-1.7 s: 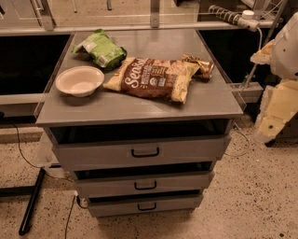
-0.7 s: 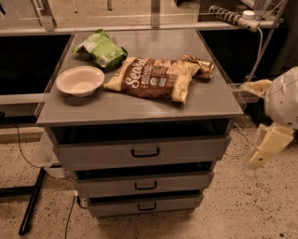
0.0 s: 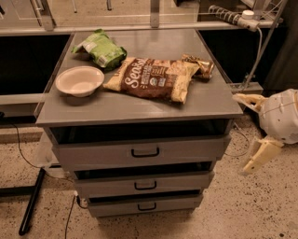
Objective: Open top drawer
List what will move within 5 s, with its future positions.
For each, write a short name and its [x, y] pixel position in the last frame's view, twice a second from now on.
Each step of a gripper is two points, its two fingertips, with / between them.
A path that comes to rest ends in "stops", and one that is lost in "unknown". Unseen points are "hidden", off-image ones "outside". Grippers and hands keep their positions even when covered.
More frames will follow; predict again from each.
white robot gripper with yellow fingers: [233, 97]/[243, 174] [226, 111]/[234, 185] [219, 126]/[226, 196] [213, 130]/[220, 196] [209, 127]/[214, 186] [207, 124]/[211, 182] [206, 122]/[209, 179] [204, 120]/[206, 176] [200, 120]/[203, 174] [196, 122]/[200, 170] [196, 129]/[197, 162]

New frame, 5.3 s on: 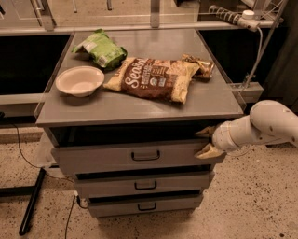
gray top drawer with black handle: [142, 149] [142, 152] [142, 153] [142, 152] [142, 153] [143, 154] [143, 158] [143, 160] stops
white robot gripper with yellow fingers: [195, 134]/[195, 156] [197, 140]/[196, 160] [198, 141]/[197, 162] [198, 141]/[197, 161] [198, 140]/[198, 162] [199, 142]/[200, 164] [204, 150]/[204, 169] [204, 155]/[206, 174] [204, 156]/[206, 174] [205, 155]/[207, 174] [206, 152]/[208, 176]

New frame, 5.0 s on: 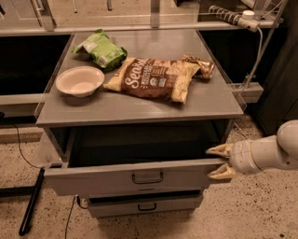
gray top drawer with black handle: [143, 161] [143, 164] [143, 166] [143, 167] [143, 167] [143, 167] [144, 169] [144, 171] [144, 172] stops
white robot gripper with yellow fingers: [206, 152]/[208, 176] [209, 161]/[211, 181] [211, 165]/[213, 185] [212, 168]/[214, 187] [212, 169]/[215, 188] [212, 165]/[216, 188] [211, 168]/[215, 191] [213, 172]/[217, 194] [215, 176]/[218, 197] [215, 175]/[219, 200] [215, 175]/[220, 202]

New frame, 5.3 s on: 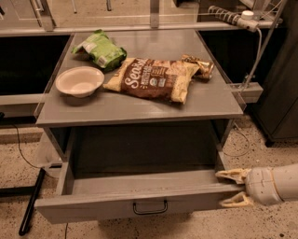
gray top drawer with black handle: [144, 175] [144, 178] [144, 178] [144, 181] [144, 181] [144, 181] [145, 184] [145, 187] stops
white robot gripper with yellow fingers: [216, 174]/[220, 204] [219, 183]/[224, 209] [220, 186]/[224, 210] [222, 190]/[226, 214] [222, 190]/[226, 214] [220, 188]/[225, 216] [222, 193]/[228, 219] [225, 200]/[231, 225] [225, 201]/[231, 225] [227, 205]/[234, 230] [227, 205]/[234, 230]

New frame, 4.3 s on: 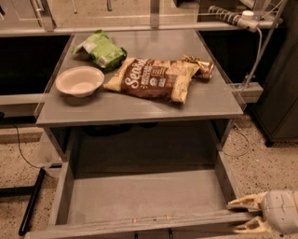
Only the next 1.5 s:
white robot gripper with yellow fingers: [227, 205]/[234, 230] [227, 205]/[234, 230] [230, 197]/[240, 233] [235, 184]/[250, 237]

